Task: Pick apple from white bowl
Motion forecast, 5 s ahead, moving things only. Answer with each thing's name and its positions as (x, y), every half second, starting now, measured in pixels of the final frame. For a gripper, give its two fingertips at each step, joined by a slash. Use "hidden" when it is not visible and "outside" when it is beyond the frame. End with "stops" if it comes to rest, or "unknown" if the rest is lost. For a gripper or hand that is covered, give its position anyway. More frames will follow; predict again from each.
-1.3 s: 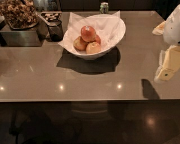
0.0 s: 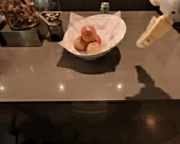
robot gripper: (140, 46)/(138, 42) (137, 44)/(136, 41) (129, 41)/(129, 38) (119, 41)/(118, 38) (108, 41)/(107, 39) (104, 42)/(104, 40) (94, 45)/(95, 42) (94, 44)/(95, 41) (93, 44)/(94, 41) (91, 45)/(92, 41) (88, 44)/(87, 40)

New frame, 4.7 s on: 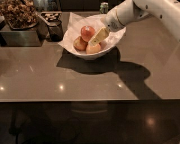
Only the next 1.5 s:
robot gripper: (90, 44)/(91, 41) (86, 44)/(87, 38) (82, 46)/(86, 33) (80, 45)/(84, 32)

